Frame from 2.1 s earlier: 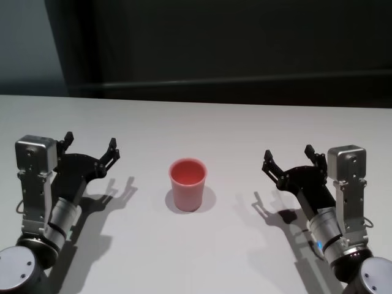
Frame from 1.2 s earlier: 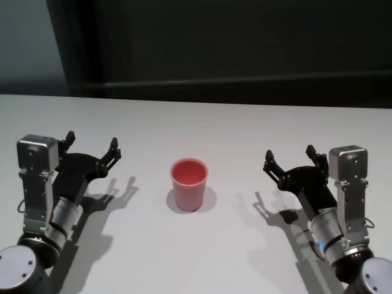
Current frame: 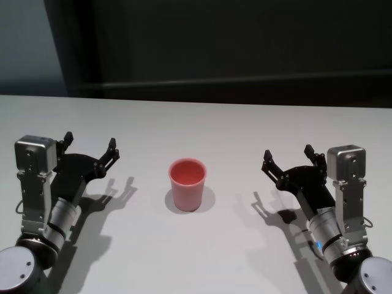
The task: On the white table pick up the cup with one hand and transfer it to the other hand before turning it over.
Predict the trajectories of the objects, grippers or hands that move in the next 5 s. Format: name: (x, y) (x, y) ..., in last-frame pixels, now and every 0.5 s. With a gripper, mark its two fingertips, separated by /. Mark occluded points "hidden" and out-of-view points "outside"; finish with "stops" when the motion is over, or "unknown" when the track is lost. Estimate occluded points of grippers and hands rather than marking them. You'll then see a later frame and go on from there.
robot's left gripper: (67, 142)/(106, 148) (67, 142)/(106, 148) (67, 142)/(106, 148) (67, 142)/(106, 148) (67, 142)/(106, 148) (67, 142)/(106, 148) (68, 140)/(107, 147) (71, 128)/(110, 141) (75, 106)/(112, 130) (82, 86)/(113, 121) (102, 79)/(122, 123)

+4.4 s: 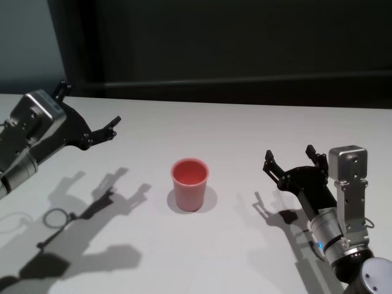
robot's left gripper: (80, 89)/(112, 122) (97, 79)/(120, 121) (121, 84)/(131, 131) (139, 96)/(136, 144) (152, 118)/(138, 163) (163, 145)/(140, 185) (174, 161)/(147, 197) (182, 165)/(152, 198) (189, 166)/(158, 196) (192, 170)/(161, 198) (191, 176)/(159, 202)

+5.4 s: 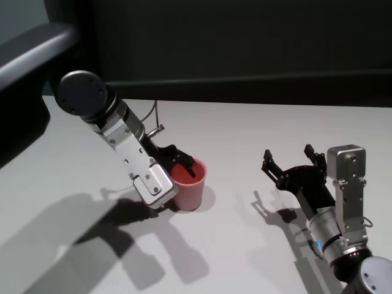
pink plastic cup: (189, 184) (189, 184) (189, 184) (189, 184) (189, 184) (189, 184) (189, 184) (189, 184) (187, 181) (186, 179) (186, 172)
robot's left gripper: (191, 178)/(159, 204) (189, 179)/(157, 204) (188, 180)/(156, 204) (188, 180)/(157, 205) (190, 180)/(159, 206) (190, 181)/(159, 207) (189, 181)/(159, 207) (187, 184)/(163, 204) (181, 188)/(168, 199) (176, 191)/(172, 194) (173, 189)/(171, 191)

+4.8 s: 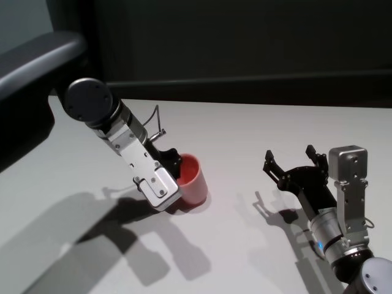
pink plastic cup: (186, 178) (186, 162) (187, 145) (194, 129) (202, 113) (204, 107) (206, 96) (209, 86) (213, 76) (215, 69) (217, 67)
robot's left gripper: (174, 191)/(172, 193) (169, 182)/(167, 184) (173, 163)/(171, 165) (187, 143)/(186, 145) (194, 129)/(193, 132) (197, 125)/(196, 128) (200, 115)/(199, 119) (202, 107)/(202, 110) (207, 96)/(207, 99) (210, 87)/(210, 91) (212, 86)/(212, 89)

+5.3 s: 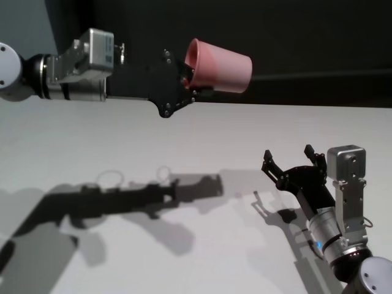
pink plastic cup: (217, 68) (225, 62) (231, 64) (233, 68) stops
robot's left gripper: (213, 85)/(213, 89) (220, 83)/(220, 86) (226, 84)/(225, 88) (226, 88)/(226, 92) stops
robot's right gripper: (257, 144)/(296, 142) (257, 144)/(296, 142) (257, 144)/(296, 142) (257, 144)/(296, 142) (257, 144)/(296, 142) (257, 144)/(296, 142) (261, 141)/(299, 140) (273, 127)/(310, 129) (284, 110)/(318, 117) (287, 98)/(316, 109) (290, 86)/(312, 103)

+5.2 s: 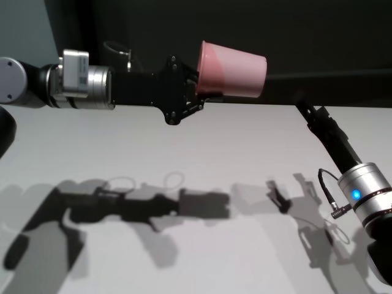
robot's right gripper: (293, 82)/(311, 101) (297, 74)/(306, 97) (295, 69)/(297, 95) (298, 62)/(291, 89) (297, 56)/(282, 84) (289, 53)/(271, 80) (283, 51)/(264, 79) (279, 50)/(258, 78) (276, 48)/(253, 75) (273, 45)/(250, 71) (270, 42)/(246, 69)

